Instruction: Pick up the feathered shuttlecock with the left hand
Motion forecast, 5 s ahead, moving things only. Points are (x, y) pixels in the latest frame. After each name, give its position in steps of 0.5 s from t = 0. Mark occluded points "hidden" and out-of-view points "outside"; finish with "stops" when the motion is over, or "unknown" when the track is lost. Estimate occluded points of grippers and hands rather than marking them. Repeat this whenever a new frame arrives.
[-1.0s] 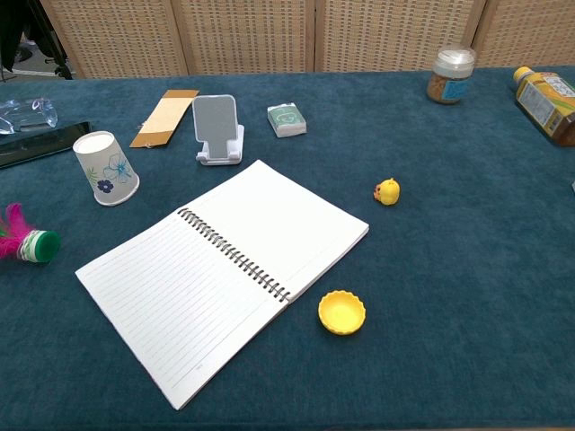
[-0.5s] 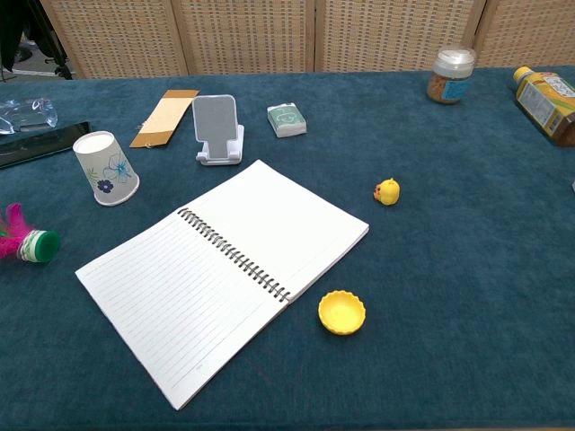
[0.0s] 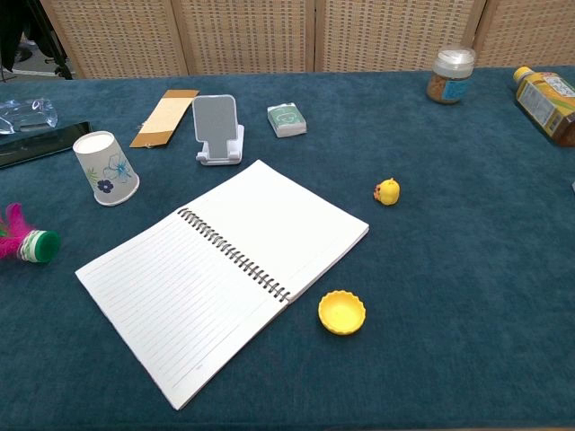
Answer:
feathered shuttlecock: (24, 239) (24, 239) (24, 239) (24, 239) (24, 239) (24, 239) (24, 239) (24, 239) (23, 240) (21, 234) (14, 204)

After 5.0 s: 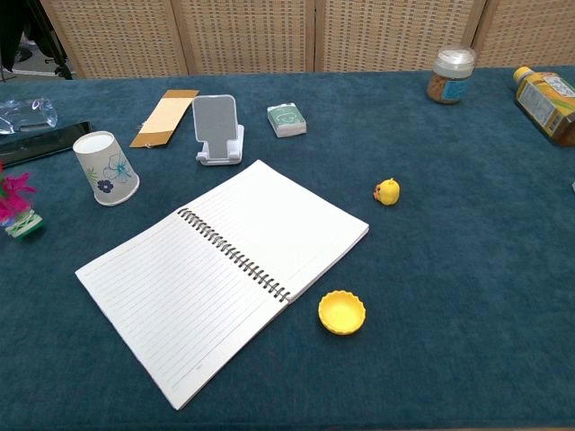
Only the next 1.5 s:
feathered shuttlecock: (14, 204) (26, 129) (29, 135) (35, 128)

